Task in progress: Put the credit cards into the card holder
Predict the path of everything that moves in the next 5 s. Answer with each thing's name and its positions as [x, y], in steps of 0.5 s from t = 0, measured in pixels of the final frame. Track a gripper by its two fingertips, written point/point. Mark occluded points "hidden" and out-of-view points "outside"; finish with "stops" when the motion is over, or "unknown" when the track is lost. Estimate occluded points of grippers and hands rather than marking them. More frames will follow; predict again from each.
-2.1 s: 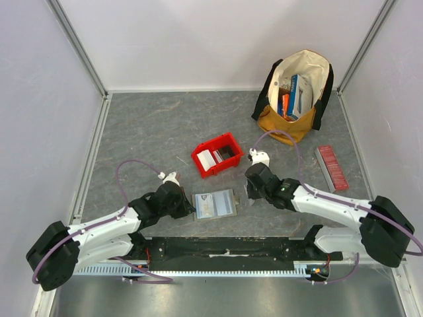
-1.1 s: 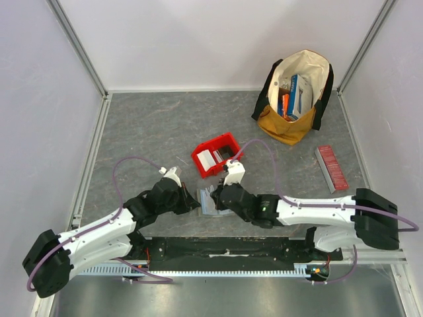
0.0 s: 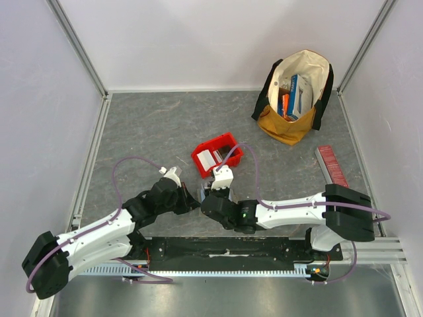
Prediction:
pale printed credit card: [207, 192] [204, 191] hidden hidden [223, 200] [222, 203] [221, 204] [219, 205] [216, 206] [213, 206] [210, 207]
robot's left gripper: [200, 204]/[200, 204] [200, 204]/[200, 204] [199, 204]/[199, 204] [198, 205]/[198, 205] [196, 209]/[196, 209] stops
robot's right gripper: [206, 190]/[206, 190] [203, 191]/[203, 191] [209, 190]/[209, 190] [222, 188]/[222, 188] [223, 189]/[223, 189] [218, 199]/[218, 199] [220, 201]/[220, 201] [216, 202]/[216, 202] [212, 203]/[212, 203] [217, 199]/[223, 200] [213, 202]/[218, 202]

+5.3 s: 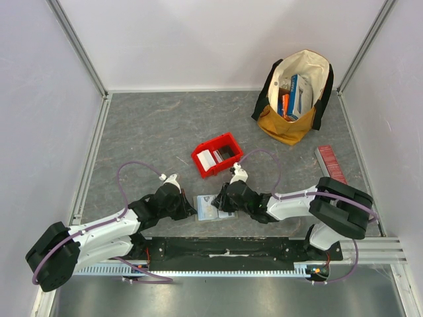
robot's right gripper: [212, 203]/[215, 203] [207, 204]/[213, 204] [204, 181]/[216, 179] [198, 160]/[205, 157] [198, 162]/[205, 159] [201, 158]/[208, 155] [207, 150]/[219, 147] [201, 154]/[213, 153] [200, 156]/[211, 155] [202, 156]/[210, 155] [206, 154]/[209, 154]

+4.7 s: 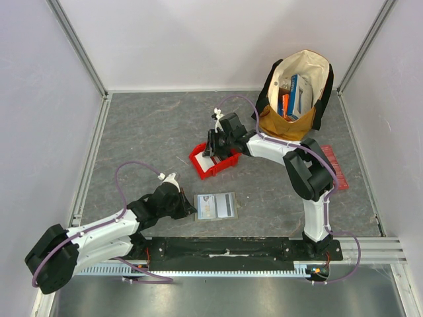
white patterned credit card: [216, 157] [215, 157] [214, 156] [218, 155] [217, 158] [217, 158] [217, 158] [219, 154] [226, 149] [234, 184] [230, 198]
robot's right gripper: [204, 155]/[209, 155] [208, 153]/[209, 152] [213, 149]/[213, 149] [218, 148]/[218, 148] [216, 155]/[217, 155] [218, 156]/[219, 156] [218, 158]/[219, 158] [219, 153]/[219, 153] [227, 143]/[227, 143] [234, 183]/[234, 183] [231, 196]/[231, 196]

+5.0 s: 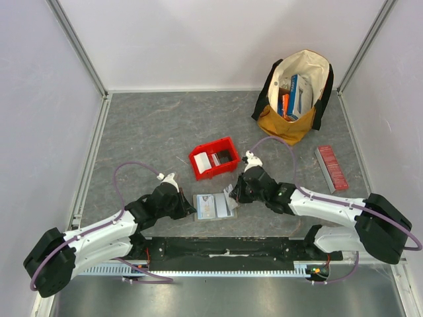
white patterned credit card: [230, 197] [229, 198] [228, 199] [235, 200] [235, 199] [220, 196] [219, 197] [206, 198] hidden hidden [206, 194]
robot's right gripper: [231, 194]/[231, 194] [227, 199]/[227, 199] [228, 196]/[228, 196] [237, 197]/[237, 197] [234, 198]/[234, 198] [220, 192]/[220, 192] [219, 195]/[219, 195] [205, 198]/[205, 198] [205, 196]/[205, 196] [214, 193]/[214, 193] [208, 191]/[208, 191]

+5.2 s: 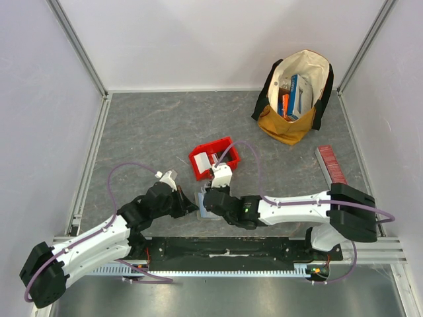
white patterned credit card: [206, 194] [204, 194] [204, 194] [203, 194] hidden hidden [212, 196] [213, 198] [216, 200] [218, 203] [220, 204]
robot's right gripper: [206, 194]/[206, 194] [204, 195]/[204, 195] [204, 195]/[204, 195] [203, 194]/[203, 194] [208, 194]/[208, 194] [212, 190]/[212, 190] [208, 193]/[208, 193] [219, 195]/[219, 195] [217, 198]/[217, 198] [218, 200]/[218, 200] [220, 201]/[220, 201]

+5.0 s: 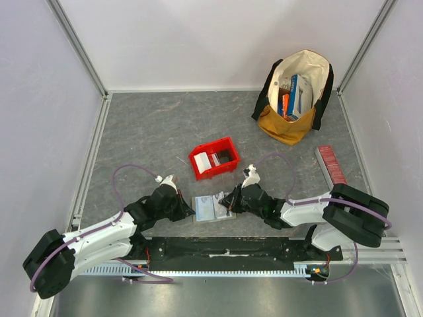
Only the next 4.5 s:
white patterned credit card: [220, 204] [220, 203] [220, 203] [219, 204] [218, 204] [216, 204] [214, 205] [212, 206] [211, 207] [209, 207]
robot's right gripper: [220, 201]/[220, 201] [221, 200]/[221, 200] [220, 201]/[220, 201] [218, 202]/[218, 202] [216, 204]/[216, 204] [215, 202]/[215, 202] [210, 203]/[210, 203] [213, 202]/[219, 202] [212, 201]/[221, 201] [206, 205]/[214, 204]

